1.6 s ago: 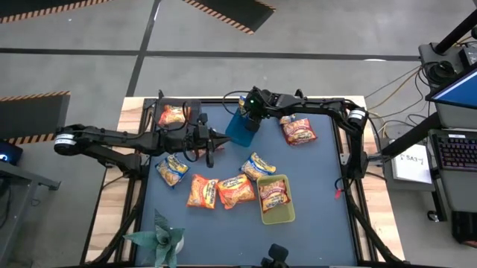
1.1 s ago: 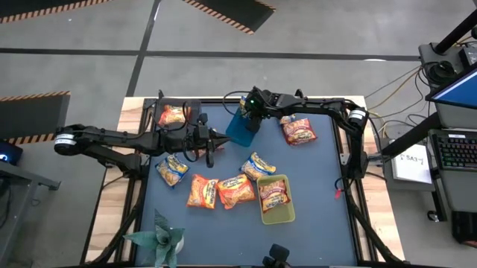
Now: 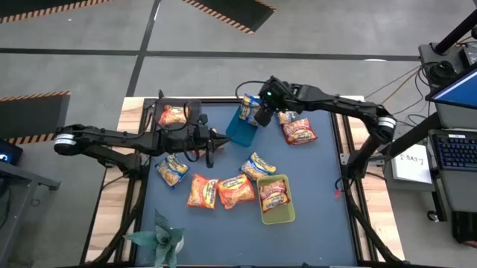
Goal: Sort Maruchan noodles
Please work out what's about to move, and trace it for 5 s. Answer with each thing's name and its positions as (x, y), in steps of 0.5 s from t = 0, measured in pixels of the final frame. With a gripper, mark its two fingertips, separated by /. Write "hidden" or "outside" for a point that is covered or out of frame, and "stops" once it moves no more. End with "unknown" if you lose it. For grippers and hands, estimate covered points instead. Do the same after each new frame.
dark red noodle packet: (206, 142) (206, 142) (206, 142) (206, 142) (206, 142) (206, 142) (206, 142) (206, 140) (206, 139) hidden (228, 165)
robot's left gripper: (231, 139)/(231, 139) (230, 145)/(230, 145) (221, 149)/(221, 149) (214, 148)/(214, 148) (211, 155)/(211, 155) (208, 146)/(211, 150) (209, 146)/(212, 151) (208, 143)/(211, 148) (210, 145)/(210, 146) (212, 141)/(212, 141) (221, 154)/(221, 154)
robot's right gripper: (261, 108)/(267, 102) (268, 133)/(273, 126) (271, 146)/(276, 140) (275, 146)/(278, 139) (275, 147)/(278, 141) (275, 147)/(278, 141) (275, 147)/(278, 141) (275, 147)/(278, 141) (275, 147)/(278, 141) (275, 149)/(278, 143) (275, 155)/(277, 148)

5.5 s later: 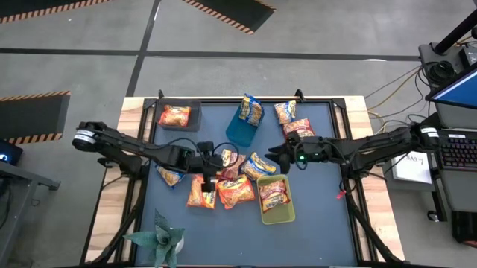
dark red noodle packet: (230, 165) (230, 165) (230, 165) (229, 165) (228, 165) (228, 165) (227, 164) (227, 164) (231, 162) (245, 162) (265, 175)
robot's left gripper: (221, 169)/(221, 169) (220, 172)/(220, 172) (218, 168)/(218, 168) (215, 168)/(215, 168) (213, 168)/(213, 168) (213, 168)/(213, 168) (213, 169)/(213, 169) (213, 168)/(213, 168) (212, 163)/(213, 165) (212, 155)/(212, 158) (214, 154)/(215, 157)
robot's right gripper: (265, 155)/(268, 151) (246, 166)/(250, 161) (235, 171)/(241, 167) (234, 171)/(240, 167) (233, 167)/(239, 163) (231, 170)/(237, 166) (225, 168)/(230, 165) (226, 167)/(226, 167) (230, 161)/(230, 161) (243, 162)/(243, 162) (267, 181)/(267, 181)

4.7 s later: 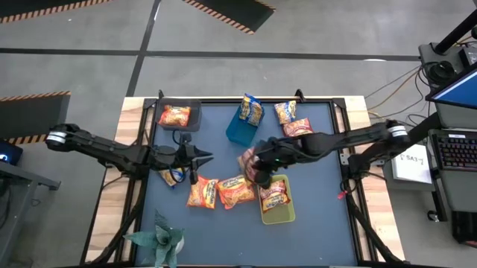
dark red noodle packet: (252, 163) (269, 180) stops
robot's left gripper: (213, 155)/(213, 158) (215, 154)/(215, 157) (216, 154)/(216, 157) (216, 154)/(216, 157) (216, 154)/(216, 157) (216, 154)/(216, 157) (216, 154)/(216, 156) (216, 153)/(216, 156) (216, 153)/(216, 156) (226, 158)/(226, 160) (246, 169)/(246, 171)
robot's right gripper: (253, 168)/(253, 168) (276, 182)/(276, 182) (279, 182)/(279, 182) (279, 180)/(279, 180) (279, 179)/(279, 179) (279, 179)/(279, 179) (275, 182)/(273, 180) (281, 185)/(281, 185) (280, 179)/(280, 179) (281, 181)/(281, 181) (293, 187)/(293, 187)

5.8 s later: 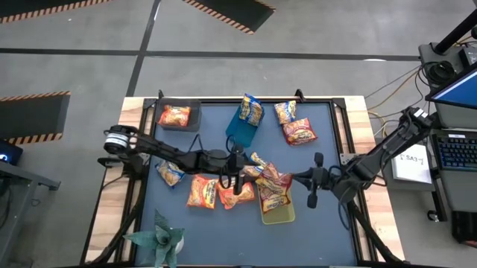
robot's left gripper: (260, 166)/(260, 177) (264, 163)/(265, 176) (265, 165)/(265, 178) (266, 169)/(266, 182) (268, 173)/(268, 184) (268, 175)/(266, 186) (264, 177)/(262, 188) (261, 178)/(260, 188) stops
robot's right gripper: (291, 177)/(291, 177) (292, 182)/(293, 179) (292, 188)/(295, 180) (285, 184)/(289, 175) (283, 181)/(285, 175) (282, 178)/(282, 178) (282, 176)/(282, 176) (281, 175)/(281, 175) (282, 173)/(282, 173) (283, 176)/(283, 174) (282, 177)/(284, 169)

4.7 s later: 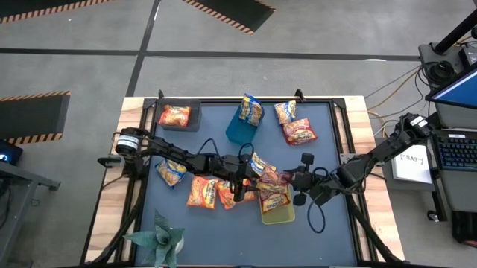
dark red noodle packet: (273, 181) (273, 181) (274, 182) (275, 188) (275, 197) (276, 205) (277, 210) stops
robot's left gripper: (261, 180)/(260, 190) (262, 180)/(261, 190) (262, 182)/(260, 191) (261, 184)/(259, 193) (253, 173)/(252, 183) (252, 172)/(251, 182) (252, 172)/(251, 182) (251, 171)/(250, 181) (248, 170)/(247, 179) stops
robot's right gripper: (282, 177)/(283, 172) (277, 170)/(279, 165) (264, 176)/(264, 176) (266, 182)/(266, 182) (265, 184)/(265, 184) (265, 187)/(265, 187) (263, 191)/(263, 191) (269, 198)/(269, 198) (269, 198)/(269, 198) (267, 197)/(267, 197) (264, 200)/(264, 200)

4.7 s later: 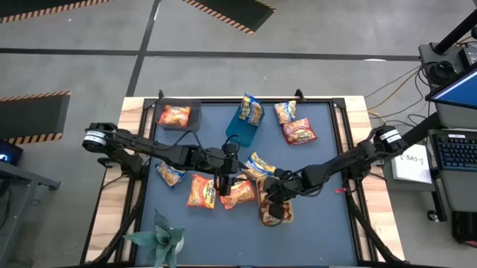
robot's left gripper: (248, 170)/(247, 180) (244, 174)/(243, 183) (234, 167)/(233, 176) (226, 168)/(226, 177) (229, 177)/(229, 186) (230, 175)/(231, 185) (230, 180)/(230, 190) (232, 184)/(232, 193) (233, 187)/(233, 188) (233, 177)/(233, 177) (228, 172)/(227, 174)
robot's right gripper: (265, 199)/(265, 199) (267, 195)/(267, 195) (274, 170)/(274, 169) (267, 157)/(267, 157) (266, 156)/(266, 156) (271, 151)/(271, 151) stops

